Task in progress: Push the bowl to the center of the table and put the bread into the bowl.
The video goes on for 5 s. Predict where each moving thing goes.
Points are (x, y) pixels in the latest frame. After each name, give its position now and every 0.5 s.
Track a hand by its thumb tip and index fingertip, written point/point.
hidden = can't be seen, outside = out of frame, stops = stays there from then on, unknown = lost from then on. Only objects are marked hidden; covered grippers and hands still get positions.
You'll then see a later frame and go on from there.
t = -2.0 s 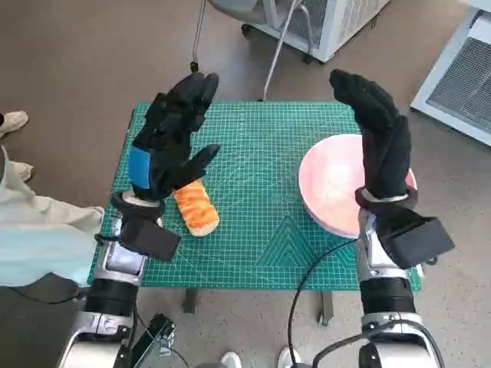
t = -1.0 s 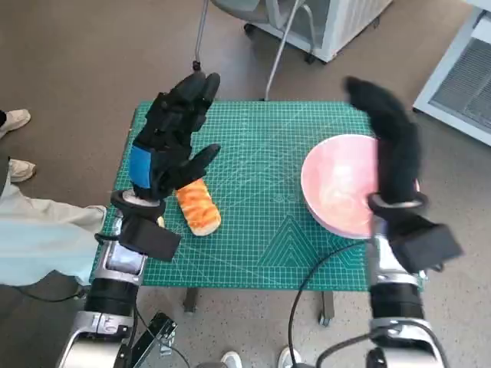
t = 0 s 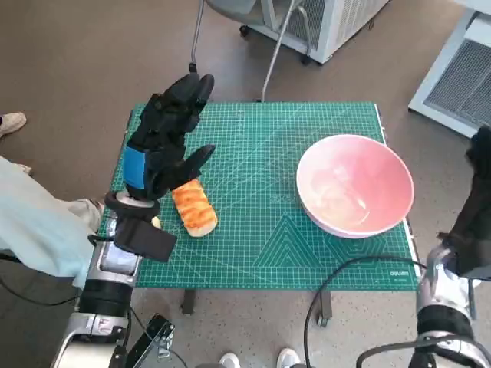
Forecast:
pink bowl: (357, 186) (357, 186) (340, 186) (319, 184) (294, 178) (285, 175) stops
hand on the left: (213, 146)/(210, 76) (210, 145)/(207, 74) (201, 145)/(197, 74) (193, 147)/(188, 76) (186, 150)/(178, 79) (181, 155)/(170, 84) (172, 177)/(176, 112) (168, 198)/(191, 138) (170, 215)/(206, 167) (175, 222)/(216, 182) (173, 225)/(213, 190)
hand on the right: (489, 173)/(485, 130) (486, 173)/(455, 148) (464, 164)/(428, 144) (442, 151)/(404, 132) (418, 133)/(380, 116) (400, 117)/(362, 105) (405, 98)/(370, 82) (410, 106)/(358, 72) (412, 119)/(358, 81) (418, 122)/(361, 83) (419, 125)/(361, 86)

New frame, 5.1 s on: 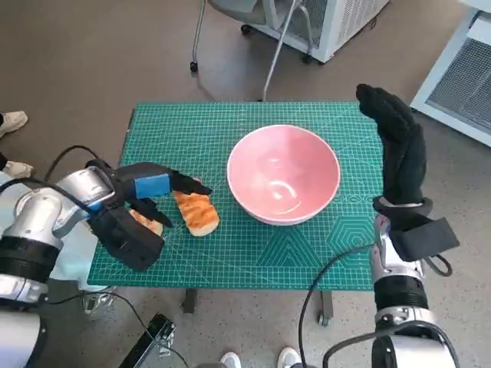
long striped bread: (196, 206) (198, 202) (200, 201) (201, 197) (217, 171) (234, 146) (275, 156) (289, 168) (287, 175) (258, 186) (283, 188)
hand on the left: (172, 226)/(212, 192) (178, 221)/(215, 195) (186, 215)/(217, 200) (186, 210)/(215, 195) (197, 183)/(229, 167) (208, 156)/(243, 139) (250, 164)/(286, 150) (268, 173)/(302, 159) (270, 179)/(304, 161) (263, 163)/(310, 123) (213, 158)/(264, 115)
hand on the right: (419, 126)/(361, 87) (417, 127)/(360, 88) (411, 130)/(356, 92) (410, 131)/(355, 94) (411, 131)/(355, 95) (411, 132)/(355, 96) (416, 134)/(359, 96) (421, 137)/(364, 99) (427, 140)/(370, 101) (426, 138)/(367, 100) (414, 140)/(357, 103)

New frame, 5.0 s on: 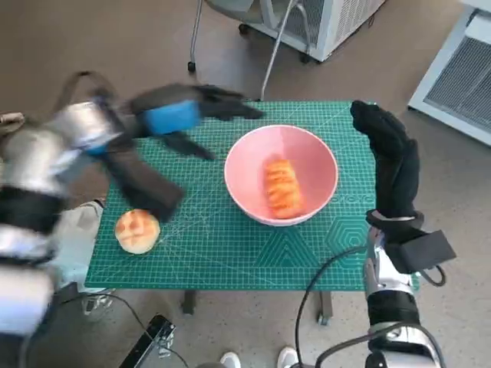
round bread bun: (140, 228) (140, 228) (140, 228) (140, 228) (140, 228) (139, 223) (139, 211) (145, 180) (175, 151) (230, 133) (240, 146)
hand on the left: (213, 158)/(264, 115) (137, 187)/(185, 138) (112, 232)/(154, 180) (119, 242)/(157, 189) (124, 249)/(161, 202) (133, 243)/(166, 209) (142, 232)/(171, 208) (148, 202)/(177, 180) (178, 174)/(207, 156) (233, 158)/(264, 143) (246, 167)/(281, 150)
hand on the right: (414, 140)/(357, 103) (410, 141)/(353, 102) (405, 142)/(345, 104) (404, 138)/(344, 102) (410, 137)/(350, 100) (415, 136)/(354, 99) (418, 136)/(357, 98) (419, 136)/(358, 98) (418, 135)/(357, 98) (416, 135)/(355, 98) (423, 135)/(361, 96)

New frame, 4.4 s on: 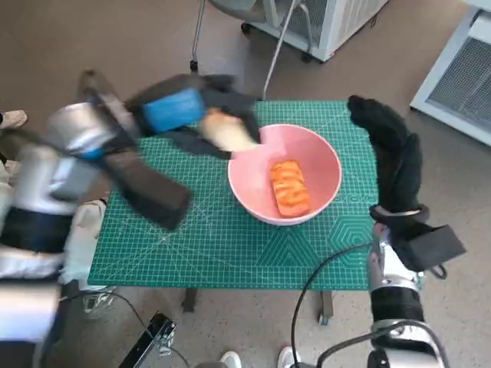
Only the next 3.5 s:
round bread bun: (228, 130) (238, 144) (249, 157) (257, 168) (255, 170) stops
hand on the left: (231, 156)/(260, 142) (244, 165)/(277, 148) (256, 174)/(295, 155) (265, 178)/(306, 154) (257, 166)/(293, 123) (247, 156)/(277, 96) (230, 151)/(247, 87) (213, 147)/(217, 79)
hand on the right: (415, 135)/(354, 98) (422, 135)/(360, 96) (428, 135)/(366, 94) (434, 135)/(372, 92) (438, 132)/(373, 85) (440, 128)/(373, 79) (438, 122)/(368, 73) (436, 116)/(364, 67)

